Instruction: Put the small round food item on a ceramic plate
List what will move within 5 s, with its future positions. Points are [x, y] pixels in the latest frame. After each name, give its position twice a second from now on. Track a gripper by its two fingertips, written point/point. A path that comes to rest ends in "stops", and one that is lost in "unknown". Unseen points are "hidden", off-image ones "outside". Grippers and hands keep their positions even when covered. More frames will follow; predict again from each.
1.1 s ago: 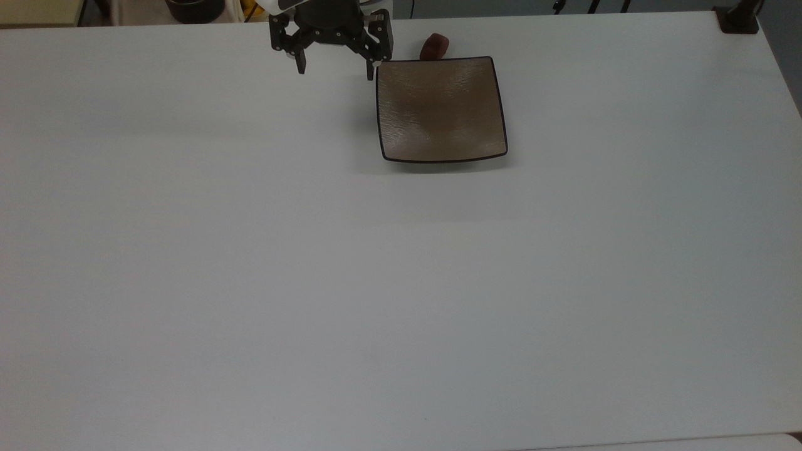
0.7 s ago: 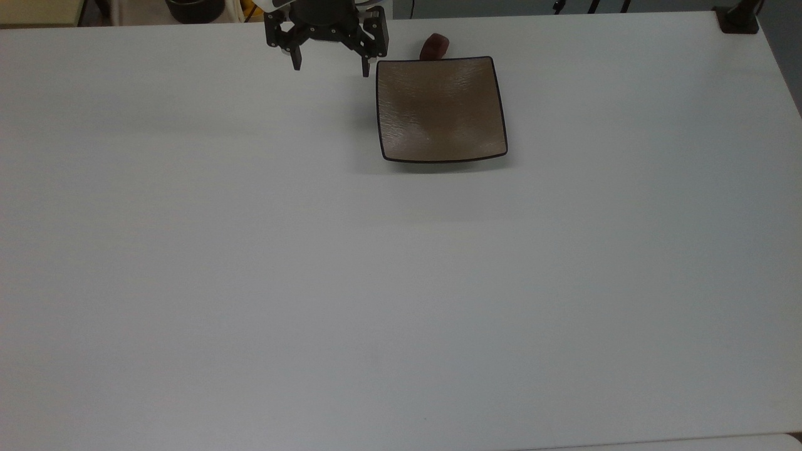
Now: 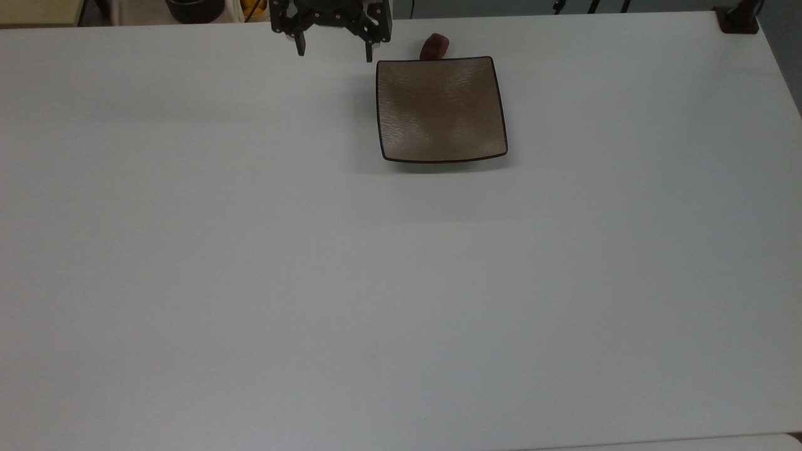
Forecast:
small reddish-brown food item: [434, 49] [434, 49] [434, 49] [434, 49] [434, 49] [434, 49] [438, 49] [436, 38] [432, 25] [435, 41] [442, 80]
gripper: [305, 50]/[367, 56] [356, 19]/[412, 21] [392, 20]/[442, 27] [412, 28]/[459, 35] [426, 42]/[471, 51] [423, 42]/[467, 51] [432, 52]/[451, 56] [432, 48]/[443, 50] [431, 17]/[437, 18] [428, 38]/[436, 39] [439, 84]/[446, 85]

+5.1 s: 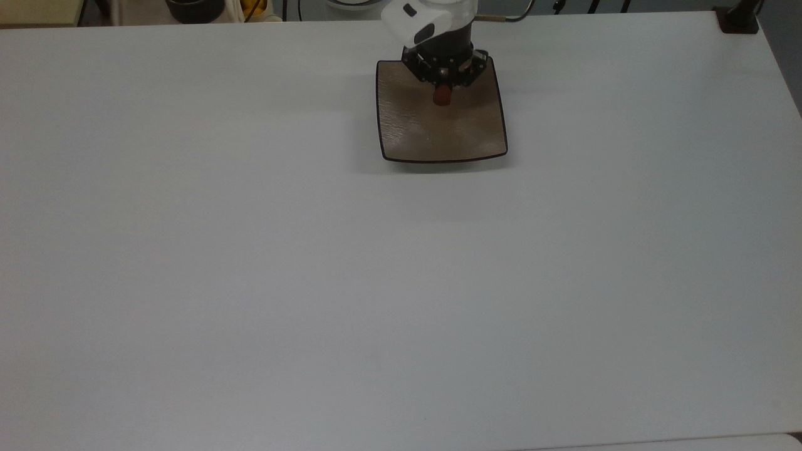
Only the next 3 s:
small reddish-brown food item: [444, 90] [427, 106] [442, 114] stops
gripper: [440, 95]/[450, 96] [423, 106]/[473, 113] [383, 69]/[441, 63] [320, 42]/[385, 42] [304, 46]/[370, 53] [308, 49]/[373, 55] [310, 51]/[376, 58]

